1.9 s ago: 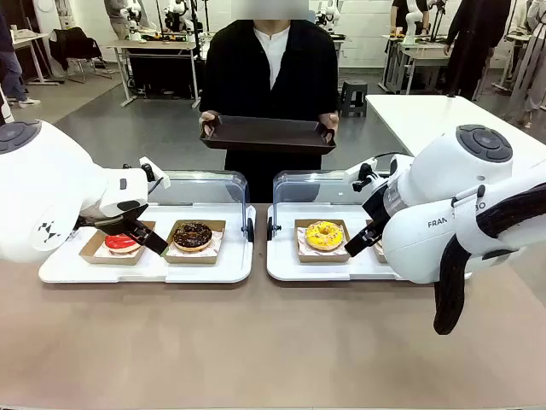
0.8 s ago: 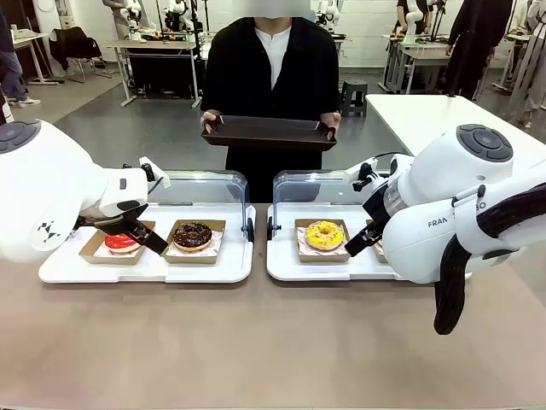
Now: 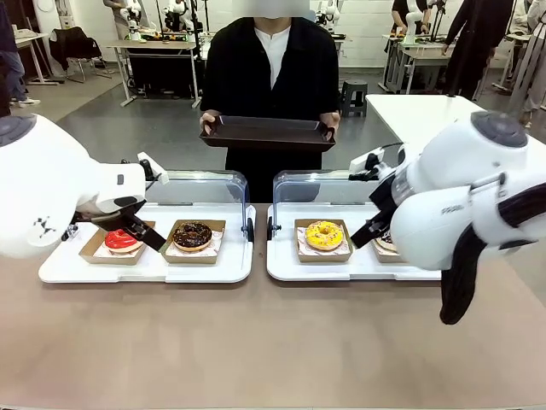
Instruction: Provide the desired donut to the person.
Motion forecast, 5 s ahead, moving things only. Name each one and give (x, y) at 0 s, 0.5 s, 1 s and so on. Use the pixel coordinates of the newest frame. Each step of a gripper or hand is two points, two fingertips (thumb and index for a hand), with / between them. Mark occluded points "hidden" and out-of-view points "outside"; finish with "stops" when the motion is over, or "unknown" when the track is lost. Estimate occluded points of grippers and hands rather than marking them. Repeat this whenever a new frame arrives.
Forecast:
dark brown serving tray: (268, 133) (267, 133) (267, 133) (267, 133) (267, 132) (266, 131) (263, 130) (262, 131) (260, 130) stops
hand on the left: (213, 120)/(209, 132) (213, 119)/(208, 132) (213, 118)/(208, 132) (213, 118)/(209, 131) (212, 115)/(209, 131) (213, 113)/(207, 130) (212, 114)/(204, 130) (210, 114)/(203, 131) (209, 114)/(201, 131) stops
hand on the right: (334, 116)/(328, 138) (333, 115)/(328, 138) (333, 115)/(328, 138) (333, 115)/(328, 137) (334, 114)/(328, 136) (333, 113)/(327, 135) (332, 113)/(326, 135) (331, 113)/(324, 135) (329, 112)/(322, 134) (324, 108)/(324, 131) (318, 101)/(315, 104)
robot's left gripper: (163, 250)/(136, 231) (126, 217)/(98, 193) (82, 189)/(48, 159) (83, 190)/(49, 159) (75, 166)/(64, 144) (39, 138)/(66, 121) (18, 135)/(62, 118) (2, 136)/(39, 119) outside/(24, 121) outside/(22, 134) outside/(23, 134)
robot's right gripper: (382, 227)/(353, 246) (440, 200)/(407, 220) (517, 195)/(478, 221) (519, 194)/(480, 221) (541, 173)/(515, 196) (542, 157)/outside (533, 135)/outside outside outside outside outside

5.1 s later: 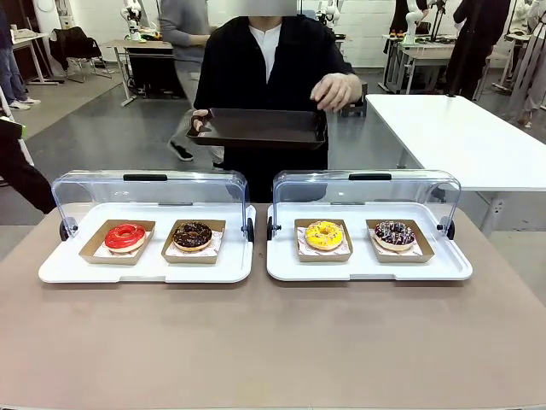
hand on the right: (317, 100)/(312, 97) (313, 128)/(316, 152) (307, 131)/(313, 154) (307, 133)/(314, 155) (312, 134)/(317, 157) (312, 136)/(317, 160) stops
robot's right gripper: outside outside outside outside outside outside outside outside (431, 118)/(443, 136) (371, 177)/(376, 196) (347, 201)/(352, 224)

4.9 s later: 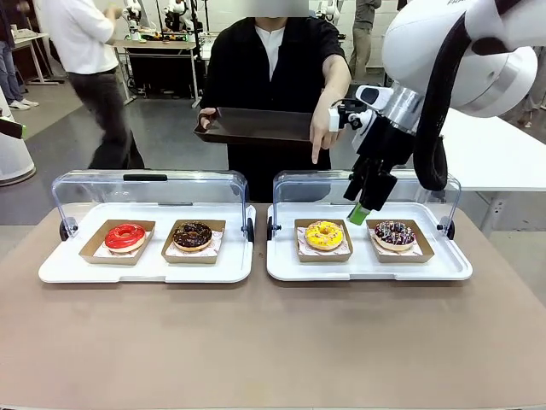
robot's right gripper: (349, 200)/(354, 222) (347, 201)/(352, 224) (351, 202)/(354, 225) (346, 222)/(345, 247) (321, 224)/(321, 247) (314, 225)/(318, 248) (314, 224)/(318, 248) (305, 230)/(310, 255) (304, 241)/(307, 265) (302, 253)/(305, 268) (302, 256)/(304, 265)

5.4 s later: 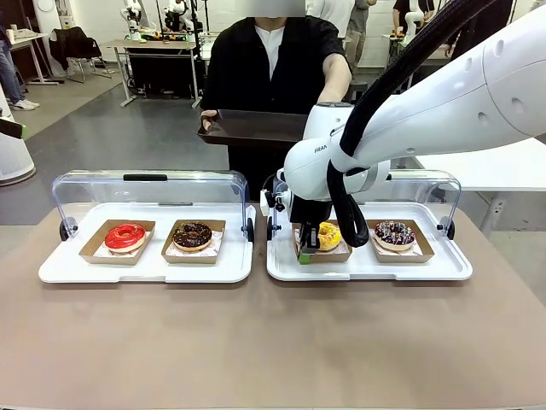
yellow sprinkled donut in cardboard box: (322, 241) (322, 242) (329, 240) (344, 222) (353, 186) (352, 163) (351, 157) stops
dark brown serving tray: (265, 128) (265, 128) (265, 128) (265, 128) (265, 128) (263, 129) (261, 128) (259, 126) (260, 130) (261, 137) (261, 145)
hand on the left: (217, 113)/(207, 129) (217, 113)/(207, 129) (217, 113)/(207, 129) (217, 113)/(207, 129) (217, 113)/(207, 129) (215, 113)/(206, 130) (212, 113)/(204, 129) (210, 111)/(202, 127) (205, 114)/(197, 131) (197, 121)/(190, 139) (193, 128)/(186, 148)
hand on the right: (311, 141)/(314, 163) (311, 141)/(314, 163) (311, 141)/(314, 163) (311, 139)/(314, 160) (305, 136)/(319, 143) (338, 118)/(343, 124) (334, 113)/(334, 127) (327, 112)/(324, 131) (332, 115)/(329, 134) (340, 120)/(338, 139) (343, 125)/(342, 145)
robot's right gripper: (303, 260)/(303, 262) (303, 260)/(303, 261) (306, 260)/(306, 261) (319, 233)/(319, 233) (325, 196)/(325, 196) (321, 164)/(321, 164) stops

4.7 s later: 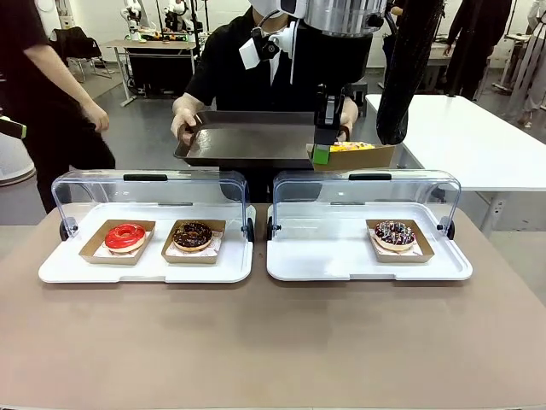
yellow sprinkled donut in cardboard box: (351, 156) (351, 156) (341, 140) (327, 116) (314, 122) (314, 135) (313, 138) (312, 138) (309, 138) stops
hand on the right: (344, 122)/(341, 141) (342, 127)/(342, 147) (339, 126)/(342, 147) (343, 126)/(343, 149) (334, 125)/(343, 147) (335, 123)/(343, 144) (339, 123)/(344, 142) (340, 122)/(343, 142) (334, 121)/(340, 142) stops
robot's right gripper: (319, 161)/(319, 162) (319, 161)/(319, 162) (311, 146)/(311, 146) (299, 119)/(298, 119) (288, 124)/(288, 124) (291, 138)/(291, 140) (292, 134)/(290, 142) (294, 126)/(288, 143) (292, 122)/(287, 138) (330, 125)/(333, 146) (370, 177)/(374, 203)

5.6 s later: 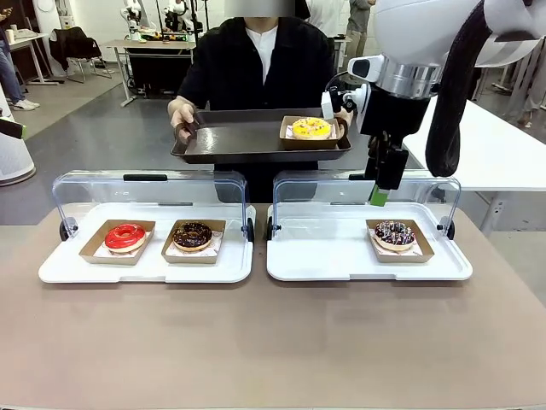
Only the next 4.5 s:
yellow sprinkled donut in cardboard box: (310, 132) (309, 125) (312, 123) (312, 124) (310, 125) (307, 128) (304, 131) (303, 130) (301, 128) (299, 126)
dark brown serving tray: (261, 137) (266, 129) (272, 127) (273, 128) (271, 129) (268, 131) (264, 132) (263, 131) (260, 130) (259, 128)
hand on the left: (191, 120)/(185, 140) (198, 114)/(195, 132) (208, 112)/(204, 130) (215, 111)/(208, 130) (216, 111)/(207, 131) (213, 113)/(204, 132) (211, 114)/(201, 132) (210, 113)/(199, 132) (208, 112)/(197, 131) (206, 111)/(195, 131)
hand on the right: (338, 115)/(341, 135) (338, 113)/(337, 129) (333, 111)/(337, 126) (329, 111)/(337, 127) (333, 112)/(340, 130) (340, 111)/(346, 134) (347, 111)/(352, 138) (383, 111)/(382, 101) (392, 134)/(402, 157) (390, 133)/(400, 156)
robot's right gripper: (371, 179)/(375, 204) (371, 179)/(375, 204) (371, 178)/(376, 203) (442, 140)/(452, 153) (509, 153)/(533, 171) (520, 170)/(542, 188) (514, 148)/(539, 169) stops

